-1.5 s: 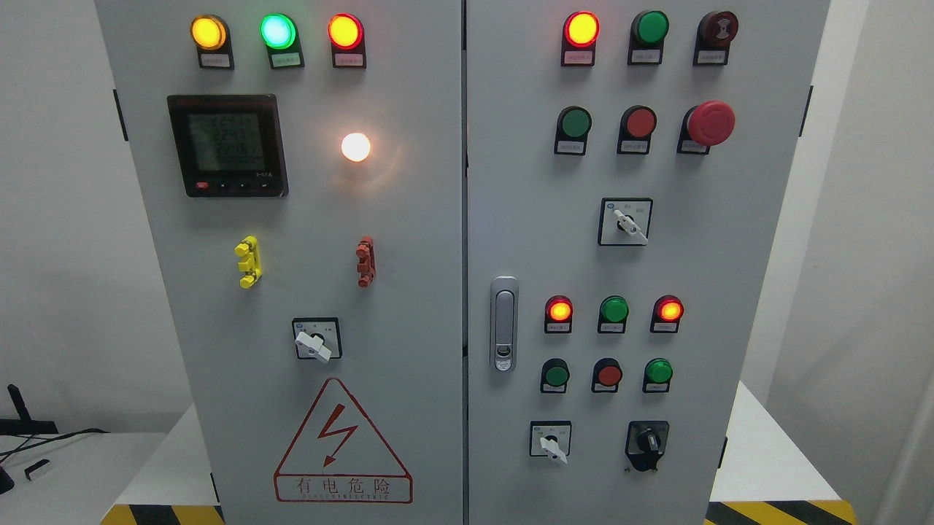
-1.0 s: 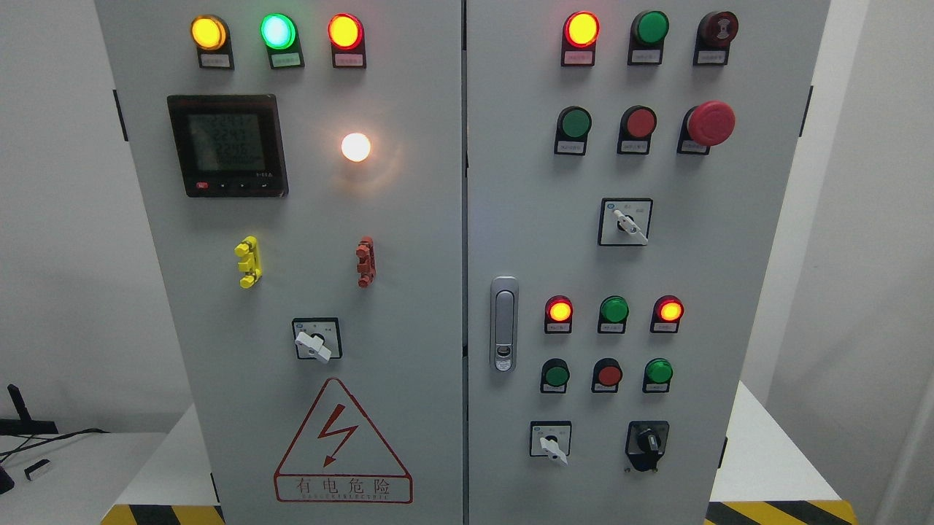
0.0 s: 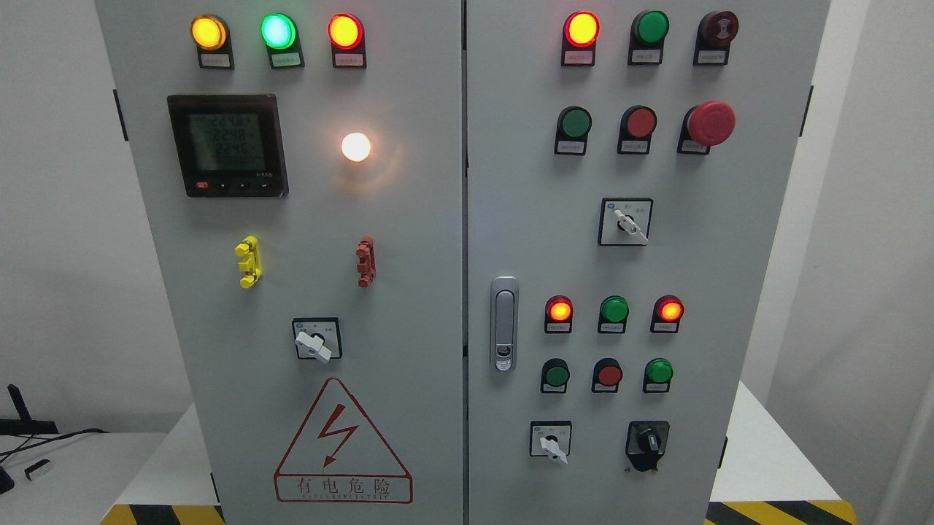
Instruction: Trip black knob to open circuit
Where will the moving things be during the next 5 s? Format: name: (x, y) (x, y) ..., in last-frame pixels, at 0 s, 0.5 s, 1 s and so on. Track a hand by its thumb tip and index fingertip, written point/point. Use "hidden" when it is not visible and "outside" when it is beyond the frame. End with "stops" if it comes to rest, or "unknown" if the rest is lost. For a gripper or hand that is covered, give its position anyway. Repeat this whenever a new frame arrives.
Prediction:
robot's right hand: outside outside outside outside outside outside outside outside outside outside (710, 508)

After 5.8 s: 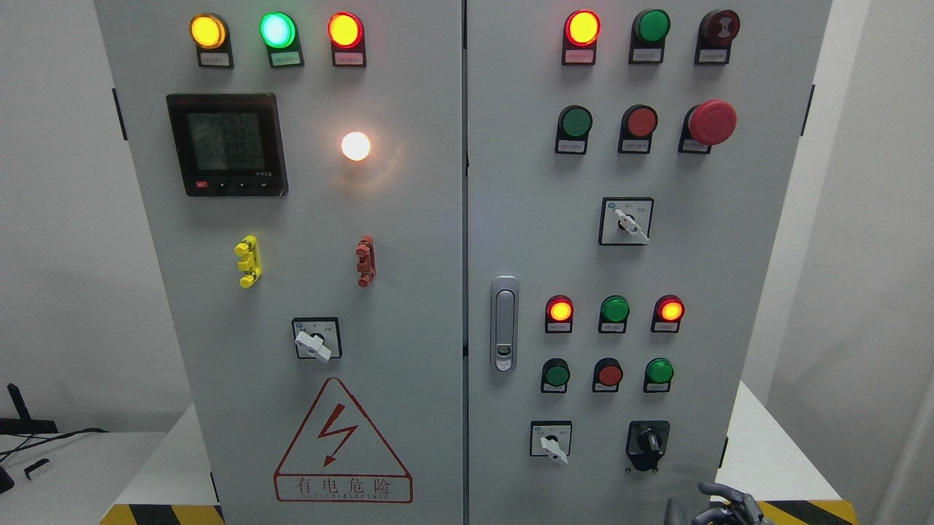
right robot hand: (670, 499)/(699, 487) (659, 490)/(687, 480) (652, 483)/(679, 474) (651, 475)/(674, 465) (649, 471)/(672, 461) (647, 468)/(669, 457) (643, 462)/(664, 453) (634, 460)/(657, 453) stops

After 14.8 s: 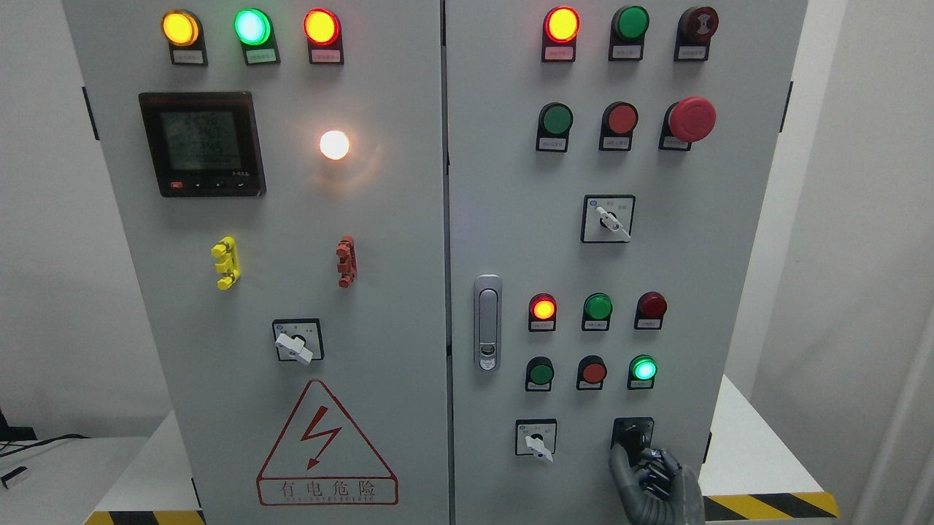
right robot hand: (616, 445)/(642, 452) (616, 445)/(642, 452) (619, 445)/(645, 452) (622, 445)/(648, 452) (623, 445)/(651, 452) (624, 445)/(652, 452) (625, 445)/(652, 452) (627, 445)/(652, 452) (630, 444)/(652, 452) (637, 440)/(650, 449) (641, 438)/(651, 448)

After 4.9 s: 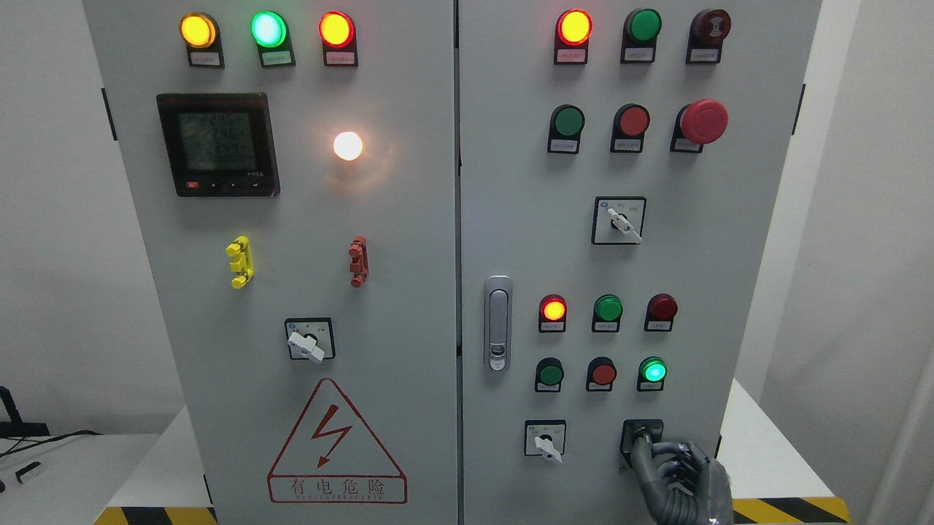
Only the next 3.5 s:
right robot hand: (641, 437)/(651, 448) (640, 441)/(652, 449) (639, 447)/(652, 450) (648, 459)/(662, 456) (657, 471)/(673, 462) (664, 486)/(682, 474) (669, 504)/(687, 496) (673, 519)/(690, 513)

